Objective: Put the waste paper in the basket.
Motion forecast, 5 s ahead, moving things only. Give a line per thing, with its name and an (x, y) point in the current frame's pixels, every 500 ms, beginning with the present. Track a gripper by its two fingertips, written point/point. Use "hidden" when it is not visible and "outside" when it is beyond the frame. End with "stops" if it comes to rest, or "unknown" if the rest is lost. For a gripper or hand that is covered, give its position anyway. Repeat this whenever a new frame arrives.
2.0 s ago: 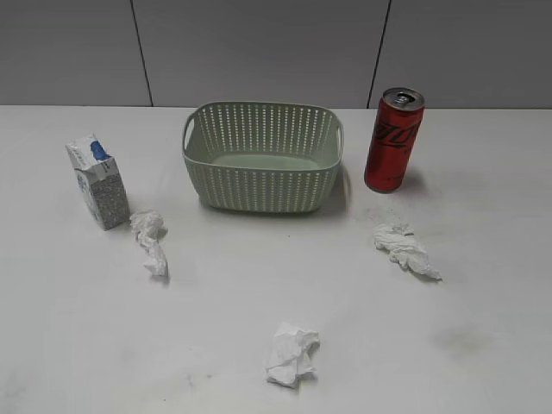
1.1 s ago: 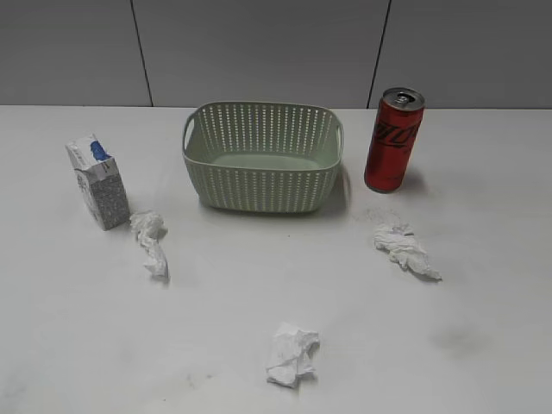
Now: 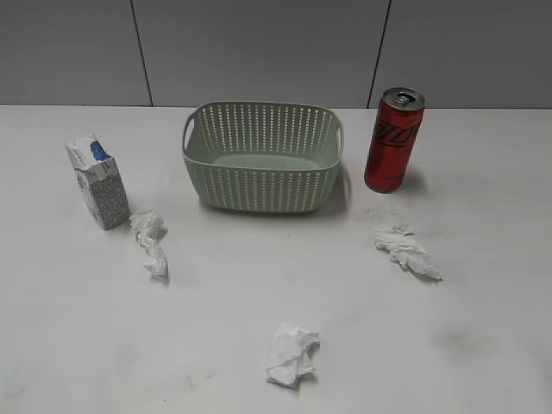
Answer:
crumpled white tissue: (405, 250) (405, 250) (405, 250) (405, 250) (405, 250) (408, 249) (415, 188) (367, 116) (295, 43) (279, 98) (269, 165)
robot's right gripper: outside (470, 232)/(514, 211) (400, 236)/(435, 211) (389, 231)/(428, 218) (388, 247)/(427, 234) (401, 255)/(412, 251) (411, 229)/(413, 228) (351, 57)/(354, 56) (282, 46)/(284, 44) (258, 111)/(292, 87) (261, 98)/(296, 73)

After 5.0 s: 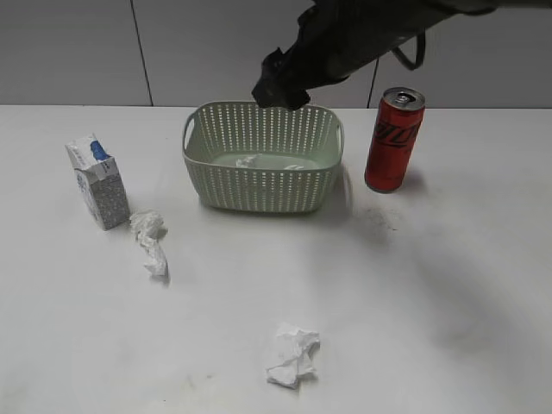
crumpled white tissue: (292, 355) (292, 355) (292, 355) (292, 352) (288, 333) (285, 315) (268, 229) (250, 141) (245, 122) (250, 157) (252, 166)
robot's right gripper: (263, 99)/(298, 75) (308, 207)/(337, 192) (282, 302)/(319, 284) (275, 322)/(315, 312) (285, 360)/(313, 353) (286, 326)/(286, 326) (258, 71)/(258, 70) (250, 64)/(251, 64) (237, 116)/(279, 101) (195, 52)/(242, 36) (119, 205)/(166, 180)

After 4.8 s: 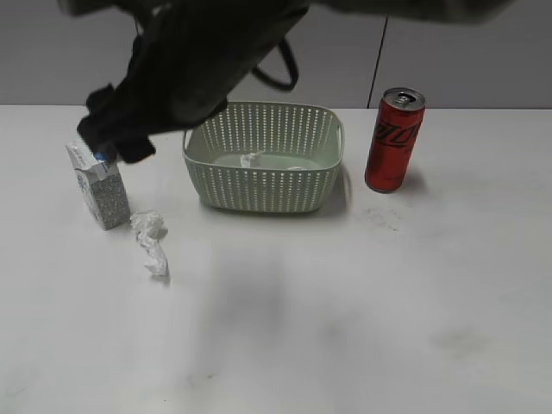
twisted white tissue: (150, 241) (150, 241) (161, 211) (187, 138) (213, 65) (241, 52) (270, 146) (278, 155) stops
robot's right gripper: (116, 153)/(166, 126) (112, 232)/(155, 209) (132, 251)/(162, 232) (149, 242)/(149, 242) (154, 91)/(154, 91) (252, 26)/(252, 26) (243, 131)/(271, 119) (266, 108)/(305, 90) (450, 34)/(498, 29) (508, 7)/outside outside

